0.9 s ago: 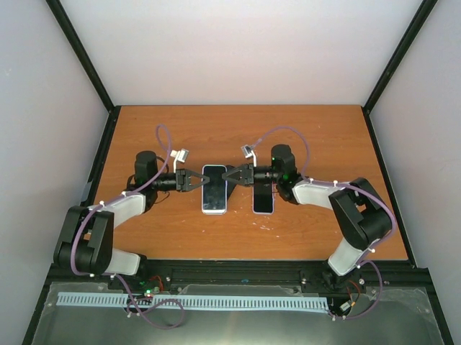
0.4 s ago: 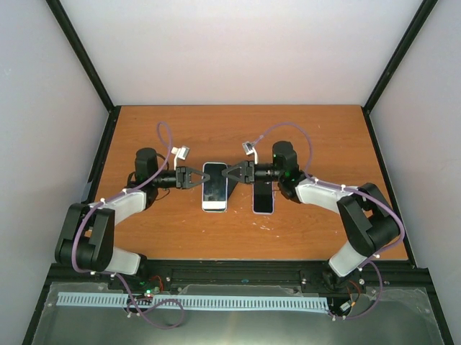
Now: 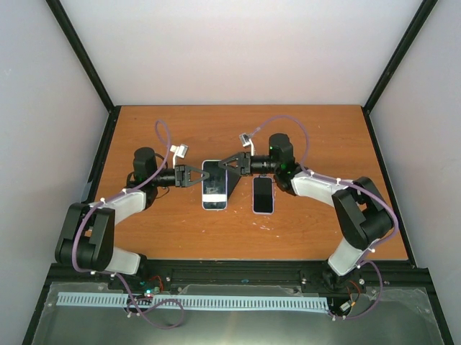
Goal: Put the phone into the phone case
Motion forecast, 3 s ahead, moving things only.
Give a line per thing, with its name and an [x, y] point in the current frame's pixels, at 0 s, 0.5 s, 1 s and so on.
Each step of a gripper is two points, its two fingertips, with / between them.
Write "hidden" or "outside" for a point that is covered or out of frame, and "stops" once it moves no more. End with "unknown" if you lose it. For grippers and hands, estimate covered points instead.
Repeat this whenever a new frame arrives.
phone in light blue case: [215, 185] [215, 183] [207, 177] [198, 179] [195, 182] stops
robot's left gripper: [209, 176]/[209, 176] [210, 174]/[210, 174] [202, 170]/[202, 169] [191, 172]/[193, 170] [172, 167]/[189, 156] [169, 138]/[185, 135] [172, 145]/[184, 147]
robot's right gripper: [218, 165]/[220, 166] [220, 163]/[222, 164] [230, 159]/[245, 158] [239, 170]/[256, 170] [261, 168]/[284, 169] [287, 159]/[314, 165] [299, 157]/[325, 163]

